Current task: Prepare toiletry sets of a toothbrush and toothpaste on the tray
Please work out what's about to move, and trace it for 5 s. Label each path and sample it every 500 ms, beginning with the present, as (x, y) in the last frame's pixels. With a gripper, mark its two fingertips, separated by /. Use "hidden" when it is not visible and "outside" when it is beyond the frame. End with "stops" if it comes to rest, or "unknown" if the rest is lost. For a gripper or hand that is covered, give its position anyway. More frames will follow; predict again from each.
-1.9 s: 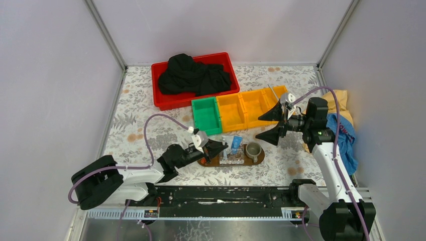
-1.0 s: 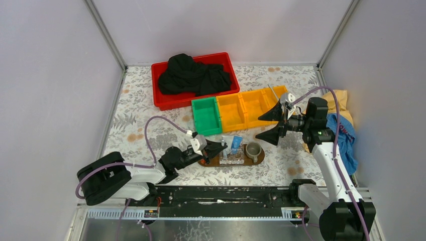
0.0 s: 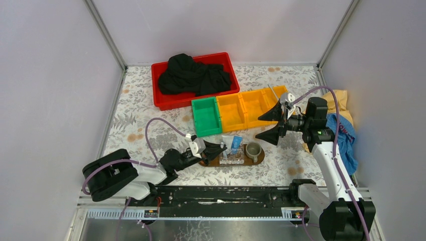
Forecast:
robot's left gripper: (227, 145)/(227, 146) (226, 145)/(226, 147) (226, 146)/(226, 147) (229, 148)/(229, 148) (231, 147)/(231, 148) (230, 148)/(231, 151) (226, 145)/(231, 154) (223, 144)/(229, 157) (220, 146)/(226, 159) (215, 145)/(223, 161) (207, 144)/(216, 159)

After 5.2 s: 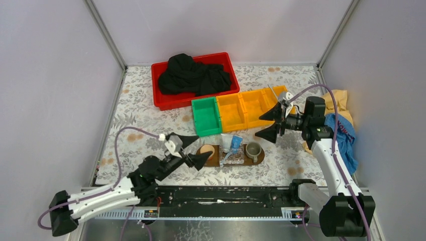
pale grey-blue toothbrush: (278, 99) (278, 99) (278, 99) (278, 99) (279, 98) (281, 93) (282, 88) (281, 97) (280, 107) (280, 107) (269, 114)
robot's left gripper: (201, 138)/(213, 152) (181, 105)/(198, 109) (174, 116)/(192, 121) (167, 117)/(186, 117) (161, 120)/(180, 117) (162, 120)/(182, 118) (179, 119)/(195, 123) (229, 133)/(234, 150) (259, 119)/(268, 130) (277, 122)/(279, 125) (264, 127)/(265, 129)
robot's right gripper: (255, 133)/(259, 118) (267, 103)/(277, 99) (274, 98)/(280, 96) (273, 98)/(279, 96) (274, 100)/(275, 99) (276, 91)/(278, 91) (274, 82)/(275, 81) (264, 94)/(264, 93) (266, 107)/(266, 105) (265, 108)/(265, 106) (264, 116)/(264, 102)

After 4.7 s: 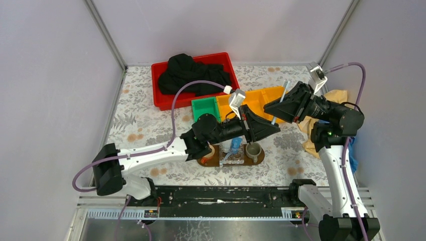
pale grey-blue toothbrush: (280, 107) (262, 118) (256, 124) (257, 127) (256, 129) (255, 135) (254, 142) (251, 145) (247, 147) (243, 148) (239, 149)
robot's left gripper: (279, 125)/(279, 125) (255, 129)/(256, 131) (252, 135)/(253, 137) (249, 132)/(253, 141) (209, 102)/(224, 117) (175, 106)/(194, 111) (166, 109)/(186, 114) (165, 110)/(185, 114) stops
robot's right gripper: (265, 109)/(264, 105) (265, 123)/(265, 105) (262, 122)/(261, 112) (261, 118)/(260, 116) (259, 121)/(259, 119) (258, 132)/(258, 130) (256, 138)/(256, 136) (250, 142)/(250, 140) (247, 144)/(247, 142) (242, 148)/(242, 146) (240, 150)/(240, 149)

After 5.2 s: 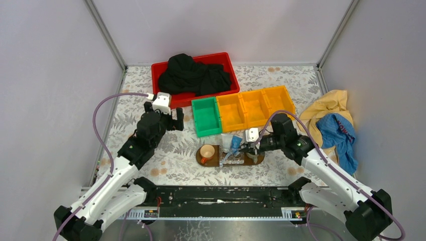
robot's left gripper: (163, 110)/(183, 113) (162, 110)/(182, 113) (162, 110)/(182, 113) (162, 110)/(182, 113) (162, 110)/(182, 113) (162, 110)/(182, 113) (163, 110)/(183, 113) (167, 85)/(186, 90) (151, 66)/(167, 77) (145, 74)/(160, 86) (149, 76)/(166, 88)
robot's right gripper: (239, 150)/(238, 148) (238, 150)/(238, 149) (239, 153)/(239, 150) (240, 157)/(239, 152) (241, 162)/(239, 153) (242, 166)/(239, 151) (248, 166)/(244, 143) (271, 110)/(290, 92) (306, 76)/(337, 60) (302, 70)/(333, 57) (304, 70)/(336, 58)

